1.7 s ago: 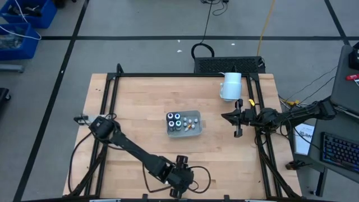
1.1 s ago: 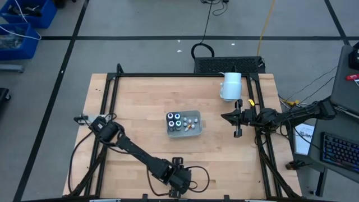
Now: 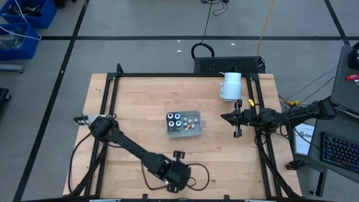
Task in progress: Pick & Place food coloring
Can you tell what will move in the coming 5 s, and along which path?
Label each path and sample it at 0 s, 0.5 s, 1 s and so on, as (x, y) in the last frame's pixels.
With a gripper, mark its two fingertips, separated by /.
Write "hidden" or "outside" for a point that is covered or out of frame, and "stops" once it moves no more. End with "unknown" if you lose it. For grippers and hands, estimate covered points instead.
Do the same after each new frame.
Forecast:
red food coloring bottle: hidden hidden (162, 142) hidden hidden hidden hidden hidden (194, 118) stops
robot's left gripper: (185, 171)/(185, 173) (175, 153)/(174, 155) (168, 141)/(168, 143) (190, 128)/(191, 130) (195, 115)/(196, 117) (194, 116)/(195, 118) (193, 116)/(194, 118) (192, 115)/(194, 118) (193, 117)/(194, 122) (153, 135)/(153, 135) (161, 136)/(161, 136)

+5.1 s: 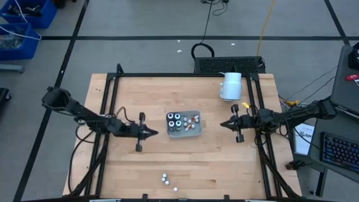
yellow food coloring bottle: (176, 189) (176, 189) (176, 189) (176, 189) (176, 189) hidden (176, 189) (175, 188) (175, 188) (174, 187) (175, 177)
robot's left gripper: (160, 134)/(160, 134) (154, 127)/(154, 127) (145, 126)/(145, 126) (146, 131)/(146, 133) (147, 136)/(146, 138) stops
robot's right gripper: (220, 125)/(220, 125) (216, 132)/(216, 132) (209, 143)/(209, 143) (184, 182)/(184, 182) (170, 195)/(169, 189) (174, 191)/(172, 184) (175, 191)/(173, 185) (174, 190)/(173, 185) (174, 189)/(173, 185) (173, 187)/(173, 186) (171, 183)/(171, 181)

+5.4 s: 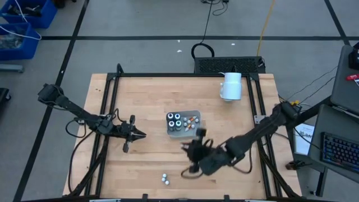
yellow food coloring bottle: (184, 146) (183, 143) (192, 132) (201, 121) (193, 123) (189, 125) (187, 128) stops
robot's left gripper: (147, 135)/(147, 137) (147, 135)/(147, 137) (147, 135)/(147, 137) (147, 131)/(146, 133) (145, 126)/(145, 128) (146, 124)/(146, 126) (146, 124)/(146, 126) (147, 126)/(147, 127) (147, 126)/(147, 128) (148, 127)/(148, 128) (151, 130)/(151, 132)
robot's right gripper: (181, 146)/(182, 144) (182, 141)/(182, 139) (199, 130)/(199, 128) (201, 120)/(201, 119) (194, 118)/(194, 117) (186, 126)/(187, 125) (184, 129)/(184, 127) (184, 129)/(184, 126) (203, 129)/(203, 127) (219, 124)/(219, 124) (219, 124)/(219, 124)

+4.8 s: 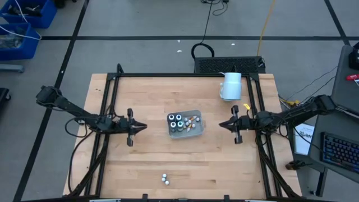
small white-capped food coloring bottle: (167, 182) (167, 182) hidden hidden hidden hidden hidden (160, 151) (168, 144) (182, 132) hidden
robot's left gripper: (148, 126)/(148, 127) (164, 155)/(164, 156) (174, 187)/(172, 191) (171, 182)/(167, 191) (171, 177)/(167, 186) (170, 184)/(169, 187) (176, 181)/(175, 183) (175, 164)/(173, 166) (158, 142)/(158, 144) (176, 130)/(176, 133) (200, 120)/(200, 122)

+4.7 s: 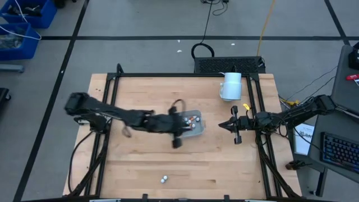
robot's left gripper: (189, 125)/(190, 127) (200, 117)/(200, 119) (197, 115)/(198, 116) (196, 116)/(197, 118) (196, 114)/(198, 121) (170, 120)/(170, 127) (147, 122)/(147, 122) (141, 120)/(141, 120) (143, 124)/(143, 125) (151, 140)/(151, 141) (160, 171)/(160, 177)

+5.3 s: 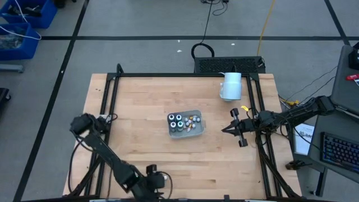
blue food coloring bottle: hidden hidden hidden hidden hidden hidden (145, 130) (146, 133) (161, 126) (180, 120) hidden
robot's left gripper: (164, 183)/(165, 193) (163, 178)/(165, 187) (163, 175)/(165, 184) (164, 174)/(165, 183) (164, 177)/(165, 181) (164, 172)/(164, 175) (147, 128)/(148, 130) (148, 135)/(147, 137) (161, 125)/(161, 127) (192, 115)/(193, 118) (198, 112)/(198, 114)

